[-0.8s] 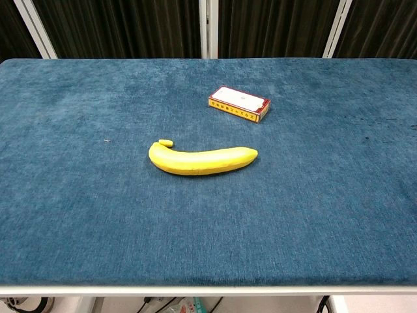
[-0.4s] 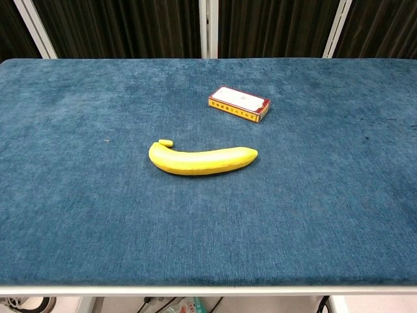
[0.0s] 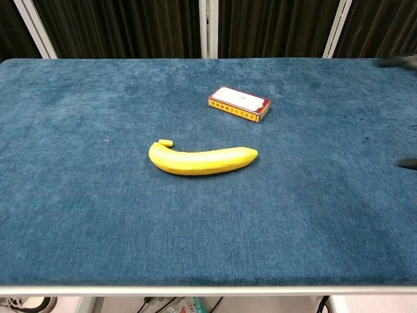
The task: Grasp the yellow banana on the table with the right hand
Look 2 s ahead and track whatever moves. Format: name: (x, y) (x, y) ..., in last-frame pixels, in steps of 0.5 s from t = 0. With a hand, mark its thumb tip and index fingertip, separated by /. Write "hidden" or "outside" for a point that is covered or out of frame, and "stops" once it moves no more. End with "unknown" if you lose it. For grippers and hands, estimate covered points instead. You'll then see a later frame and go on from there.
yellow banana: (202, 161) (202, 161) (204, 160) (209, 147) (220, 99)
right robot hand: (398, 164)/(378, 63) (253, 177)/(230, 99) (213, 177)/(197, 128) (205, 163)/(196, 137) (214, 118)/(207, 90)

